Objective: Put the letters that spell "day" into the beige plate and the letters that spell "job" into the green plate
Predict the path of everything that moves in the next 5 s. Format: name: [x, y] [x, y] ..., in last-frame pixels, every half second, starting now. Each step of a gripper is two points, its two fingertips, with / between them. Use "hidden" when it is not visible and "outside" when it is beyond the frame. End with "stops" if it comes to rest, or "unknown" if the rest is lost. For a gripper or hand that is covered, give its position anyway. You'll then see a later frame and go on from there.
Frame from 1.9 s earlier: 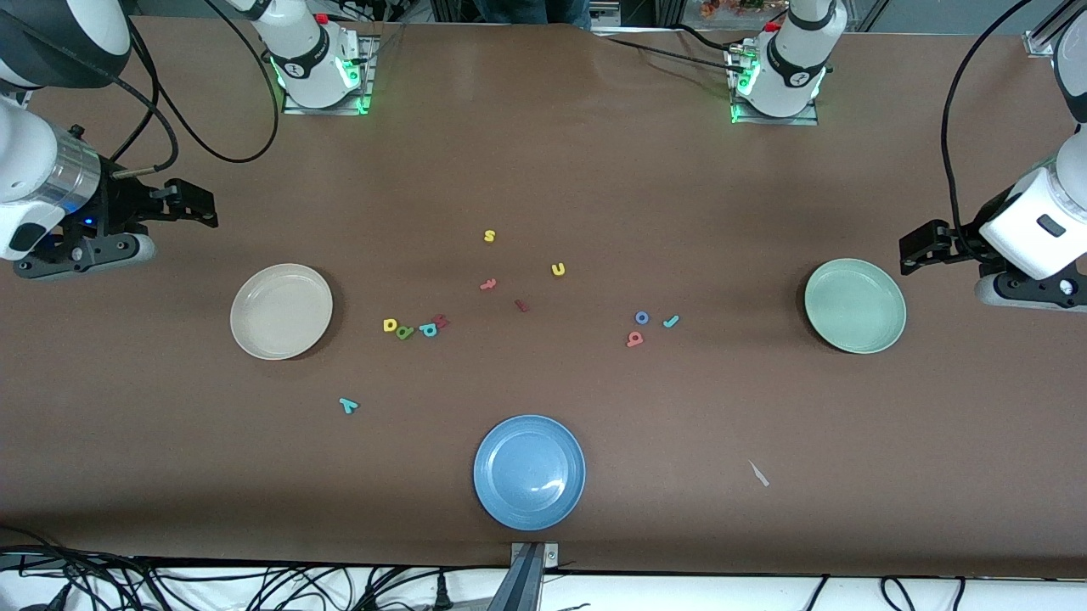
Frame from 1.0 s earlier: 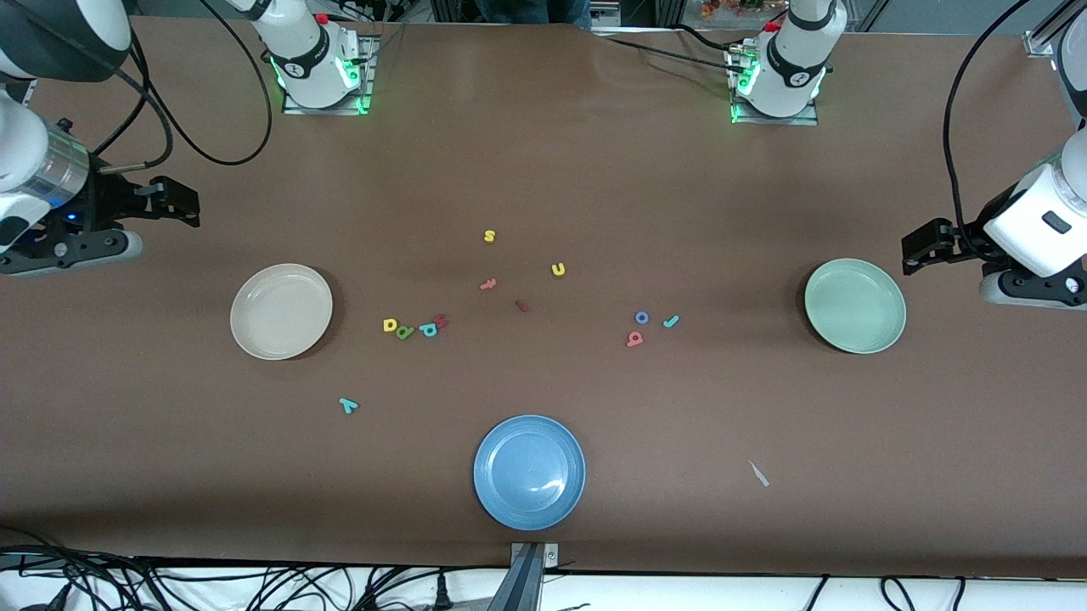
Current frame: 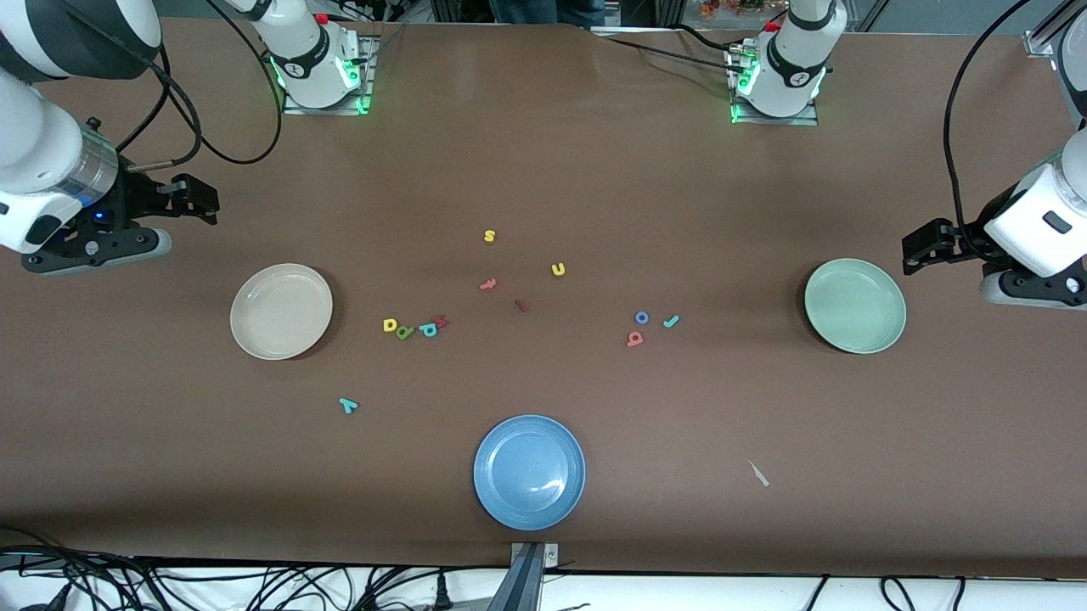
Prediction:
robot's left gripper: [908, 267]/[981, 273] [909, 267]/[982, 273] [912, 268]/[986, 273] [918, 269]/[992, 273] [941, 271]/[1022, 272] [938, 265]/[1019, 266] [910, 255]/[986, 253] [905, 258]/[979, 256] [911, 265]/[981, 261] [914, 263]/[981, 262] [917, 246]/[983, 252]
robot's right gripper: [142, 233]/[211, 219] [157, 236]/[225, 221] [156, 237]/[224, 222] [151, 241]/[220, 227] [147, 248]/[215, 235] [167, 246]/[232, 232] [171, 239]/[235, 226] stops

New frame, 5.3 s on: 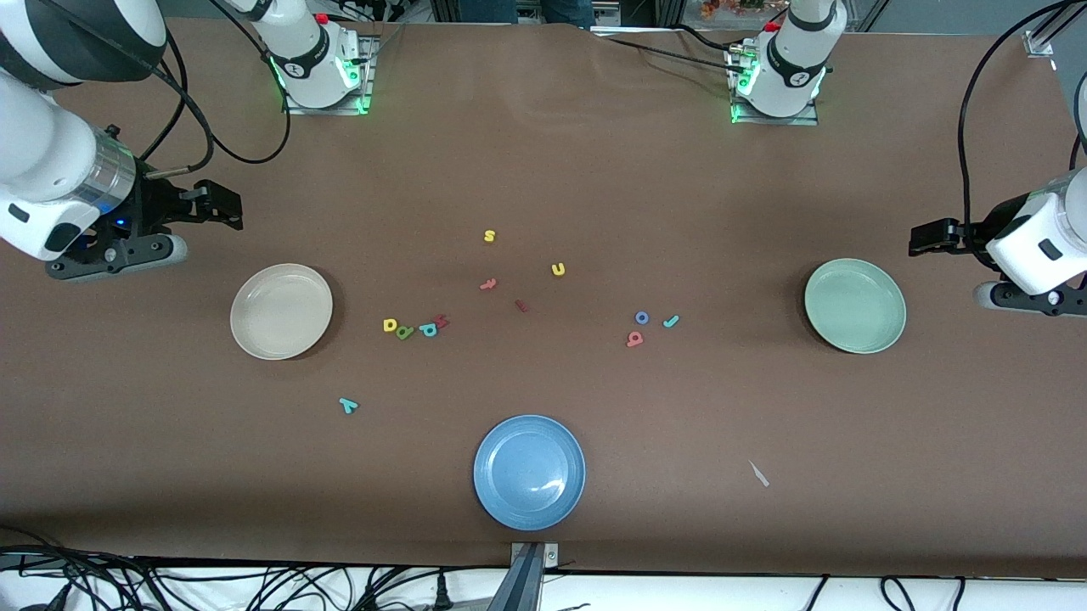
robot's left gripper: [914, 248]/[980, 254] [925, 244]/[990, 249] [921, 242]/[985, 248] [915, 246]/[977, 248] [823, 279]/[878, 268] [706, 334]/[745, 307] [636, 358]/[665, 331] [640, 346]/[671, 323] [658, 337]/[689, 317] stops
robot's right gripper: [173, 238]/[237, 224] [173, 238]/[237, 224] [173, 238]/[237, 224] [173, 237]/[237, 224] [173, 237]/[237, 224] [172, 237]/[237, 224] [169, 238]/[234, 225] [166, 238]/[231, 226] [154, 239]/[219, 229] [187, 252]/[250, 239] [266, 308]/[320, 293]

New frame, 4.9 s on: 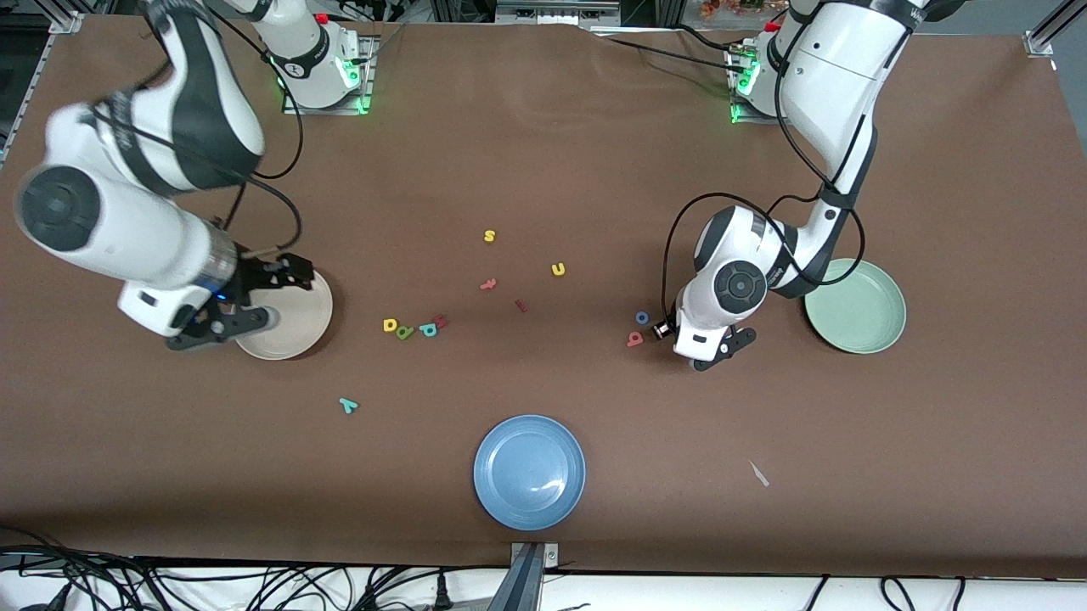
robot's left gripper: [661, 329]/[685, 315] [660, 330]/[683, 317] [659, 330]/[681, 318] [663, 328]/[676, 320] [666, 330]/[680, 322] [772, 306]/[789, 299] [842, 294]/[858, 291] [827, 302]/[859, 298] [772, 310]/[817, 297] [653, 326]/[690, 307] [628, 329]/[658, 312]
robot's right gripper: [252, 301]/[308, 286] [334, 331]/[380, 317] [356, 330]/[399, 319] [358, 323]/[400, 312] [361, 324]/[399, 311] [361, 326]/[396, 312] [368, 324]/[399, 312] [372, 325]/[397, 315] [374, 325]/[396, 316] [381, 323]/[399, 316] [390, 321]/[399, 318]

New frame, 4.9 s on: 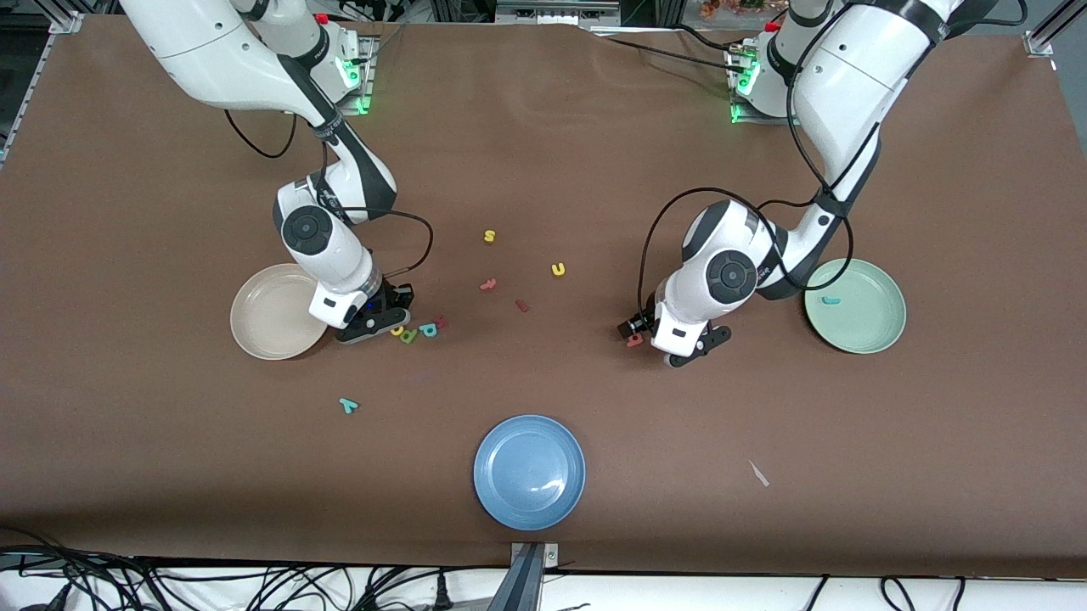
yellow letter d: [396, 329] [396, 329] hidden hidden hidden hidden hidden hidden hidden [297, 322] hidden
robot's left gripper: [627, 328]/[659, 311] [630, 326]/[654, 313] [628, 322]/[649, 311] [632, 320]/[646, 313] [635, 320]/[645, 314] [731, 303]/[743, 298] [855, 290]/[868, 288] [864, 292]/[876, 291] [858, 299]/[888, 298] [791, 325]/[836, 310] [665, 346]/[704, 325]
robot's right gripper: [389, 321]/[399, 317] [393, 321]/[396, 319] [378, 332]/[406, 322] [380, 333]/[404, 322] [382, 337]/[407, 326] [388, 338]/[408, 328] [392, 337]/[404, 331] [354, 339]/[368, 332] [289, 332]/[302, 325] [273, 322]/[312, 301] [351, 324]/[391, 309]

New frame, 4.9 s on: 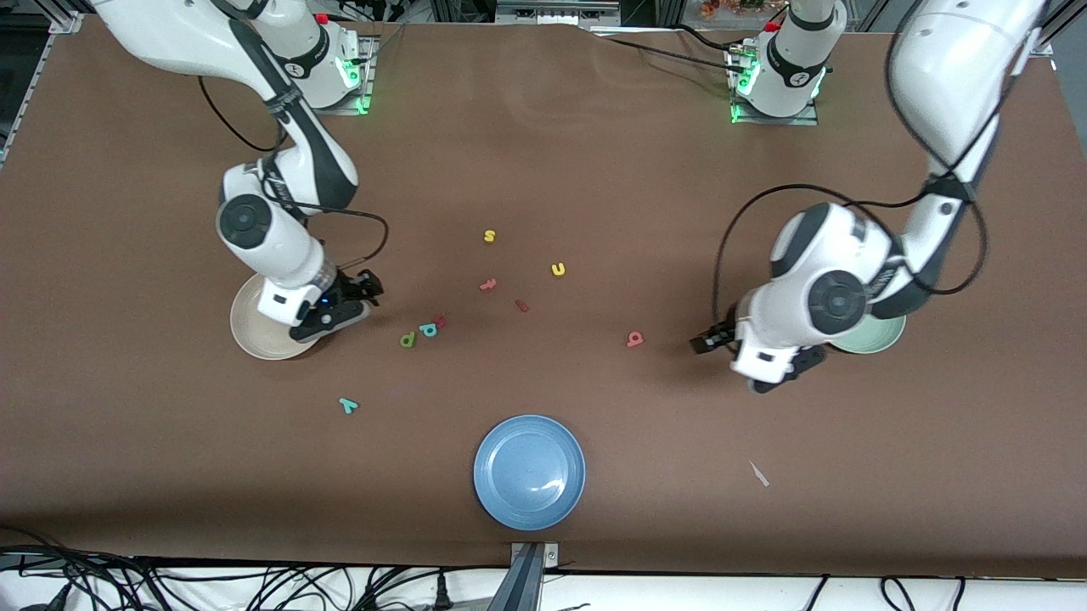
green letter a: [408, 339] [408, 339] [408, 339] [408, 339] hidden hidden hidden hidden hidden [307, 311] hidden
red letter b: [634, 339] [634, 339] [634, 339] hidden hidden hidden hidden hidden hidden hidden [746, 316]
robot's left gripper: [700, 339]/[740, 318] [636, 351]/[672, 333] [629, 351]/[658, 336] [622, 355]/[650, 339] [622, 354]/[648, 340] [615, 350]/[642, 336] [618, 352]/[644, 338] [623, 350]/[640, 341] [624, 350]/[639, 343] [632, 352]/[646, 345] [731, 329]/[747, 321]
robot's right gripper: [332, 320]/[372, 303] [371, 340]/[409, 332] [391, 336]/[427, 336] [388, 339]/[423, 339] [388, 343]/[418, 343] [397, 345]/[416, 344] [401, 345]/[416, 344] [382, 342]/[395, 340] [322, 332]/[336, 328] [282, 305]/[305, 298] [271, 316]/[317, 301]

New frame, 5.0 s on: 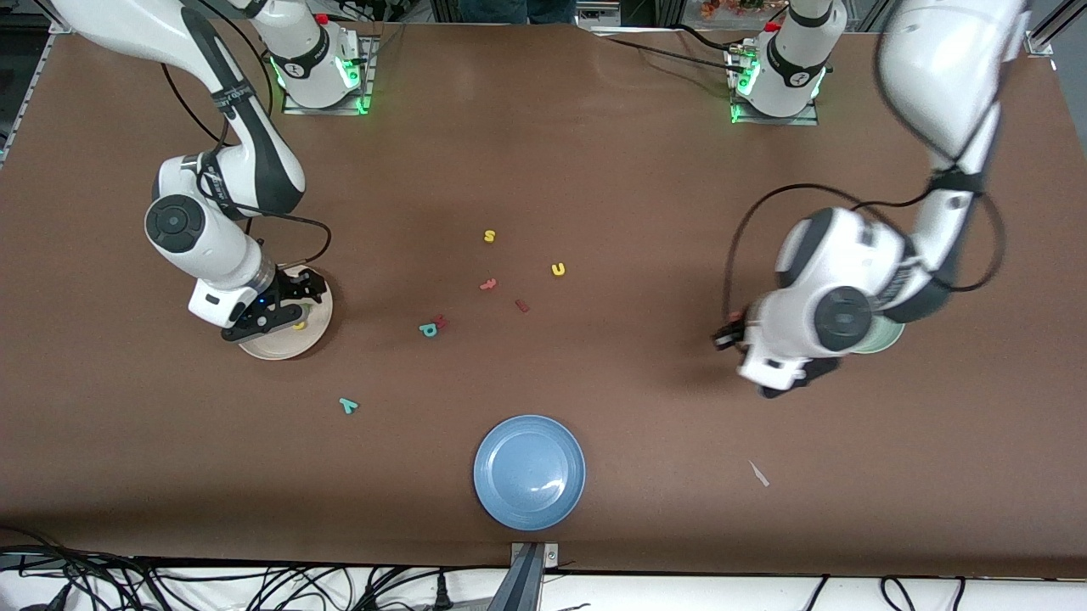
red letter b: [746, 316] [857, 290] [875, 283] [862, 282] stops
robot's left gripper: [734, 328]/[751, 320] [867, 292]/[885, 289] [862, 289]/[878, 288] [854, 293]/[890, 291] [900, 288]/[957, 286] [964, 270]/[1030, 267] [975, 256]/[1043, 256] [963, 254]/[1032, 256] [937, 249]/[1010, 252] [943, 244]/[1018, 248] [934, 241]/[1010, 247]
robot's right gripper: [271, 317]/[317, 301] [317, 356]/[357, 332] [321, 387]/[357, 356] [326, 413]/[361, 381] [334, 424]/[366, 392] [339, 420]/[369, 391] [339, 418]/[365, 393] [337, 407]/[358, 388] [332, 410]/[359, 385] [326, 415]/[356, 387] [334, 409]/[359, 386]

